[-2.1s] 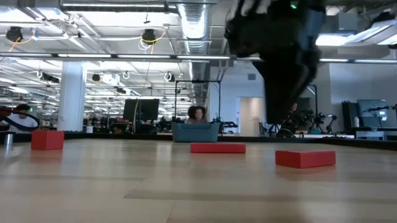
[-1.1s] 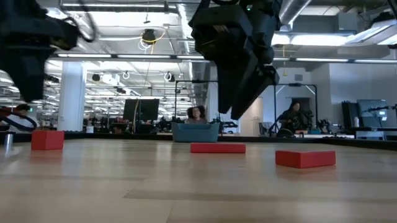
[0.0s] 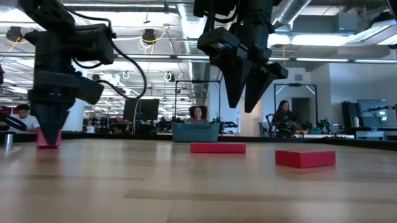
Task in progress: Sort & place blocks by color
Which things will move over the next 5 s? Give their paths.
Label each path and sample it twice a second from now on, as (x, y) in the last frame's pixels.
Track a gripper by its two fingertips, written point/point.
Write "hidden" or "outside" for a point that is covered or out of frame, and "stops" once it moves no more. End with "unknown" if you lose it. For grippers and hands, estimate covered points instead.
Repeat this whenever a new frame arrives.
red block: (49, 138) (150, 105) (210, 85) hidden hidden hidden hidden (316, 9) hidden hidden hidden
robot's left gripper: (54, 147)/(56, 146) (162, 111)/(164, 105) (266, 74)/(272, 65) outside outside outside (396, 42)/outside (320, 4)/outside outside outside outside
robot's right gripper: (234, 108)/(250, 112) (243, 59)/(250, 60) (309, 46)/(309, 51) (340, 39)/(340, 40) (378, 55)/(378, 55) outside (374, 2)/(373, 23) outside/(336, 1) outside outside outside

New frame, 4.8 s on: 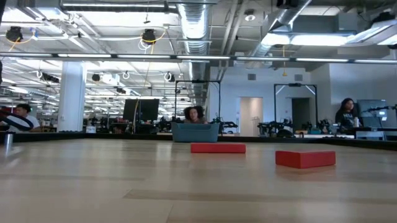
flat red block: (218, 148) (218, 148) (218, 148) (218, 148) (218, 148) (217, 148) (215, 148) (214, 147) (219, 105) (224, 63) (227, 39)
robot's left gripper: outside outside outside (220, 34)/(224, 28) (218, 69)/(220, 70) (222, 83)/(225, 80) (214, 108)/(216, 108) (214, 148)/(218, 149) (214, 149)/(218, 148) (228, 71)/(231, 68) (228, 41)/(230, 37)
robot's right gripper: outside outside (293, 2)/(295, 19) outside outside outside outside (331, 9)/(341, 33) (303, 17)/(312, 35) (265, 28)/(276, 51) (232, 23)/(241, 48)

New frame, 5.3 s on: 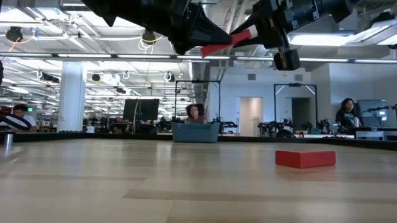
flat red block: (226, 43) (264, 68) (355, 81) hidden hidden hidden hidden hidden hidden hidden hidden
flat red block: (305, 159) (305, 159) (305, 159) (305, 159) (305, 159) (305, 159) (305, 159) (305, 159) (308, 159) (300, 141) (271, 76)
robot's left gripper: (227, 43)/(229, 40) (225, 44)/(231, 36) (222, 48)/(232, 31) (222, 32)/(233, 13) (255, 59)/(269, 42) (292, 101)/(312, 93) (310, 121)/(335, 110) (290, 129)/(318, 126) (293, 157)/(325, 159) (293, 165)/(305, 166) (260, 67)/(266, 65)
robot's right gripper: (231, 37)/(235, 47) (265, 60)/(267, 64) (364, 73)/(363, 76) outside outside outside outside outside outside outside outside/(357, 13)

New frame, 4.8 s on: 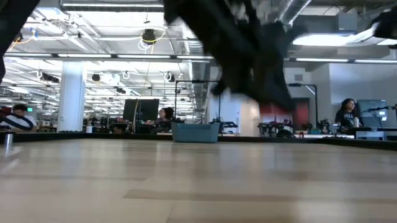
flat red block: (283, 113) (252, 21) (256, 1) hidden (315, 40) hidden hidden hidden hidden hidden hidden
robot's left gripper: (279, 115)/(288, 113) (248, 24)/(253, 22) outside outside (243, 15)/(253, 14) (225, 28)/(236, 26) (217, 35)/(226, 33) (212, 35)/(221, 36) (218, 40)/(229, 35) (229, 31)/(234, 28) (236, 21)/(237, 21)
robot's right gripper: outside outside/(292, 4) outside/(273, 12) outside/(267, 4) (338, 44)/(339, 48) outside outside outside outside outside (349, 11)/(347, 15)

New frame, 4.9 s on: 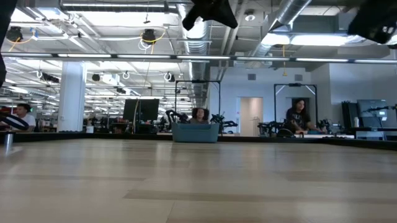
robot's left gripper: (235, 25)/(235, 25) outside (252, 17)/(252, 17) (252, 33)/(252, 33) (255, 38)/(255, 38) (213, 40)/(213, 40) (155, 56)/(155, 56) (110, 34)/(110, 34) (111, 64)/(111, 64) (109, 49)/(109, 49) (108, 58)/(108, 58)
robot's right gripper: (354, 28)/(352, 34) outside (335, 7)/(335, 7) (332, 27)/(332, 27) (312, 19)/(312, 20) (280, 23)/(280, 23) (263, 15)/(263, 15) outside/(267, 0) (289, 46)/(288, 46) (318, 13)/(318, 13) (330, 17)/(330, 17)

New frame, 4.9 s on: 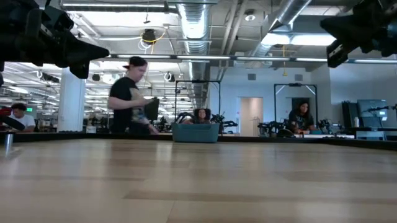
robot's left gripper: (108, 55)/(108, 55) (108, 60)/(108, 60) (109, 66)/(109, 66) (109, 58)/(109, 58) (110, 40)/(110, 40) (105, 52)/(105, 52) (107, 59)/(107, 59) (108, 68)/(108, 68) stops
robot's right gripper: (323, 20)/(323, 21) (343, 3)/(343, 4) (327, 23)/(327, 23) (328, 18)/(327, 18) (338, 11)/(338, 11) (338, 14)/(337, 14) (337, 33)/(337, 34) (336, 44)/(336, 44) stops

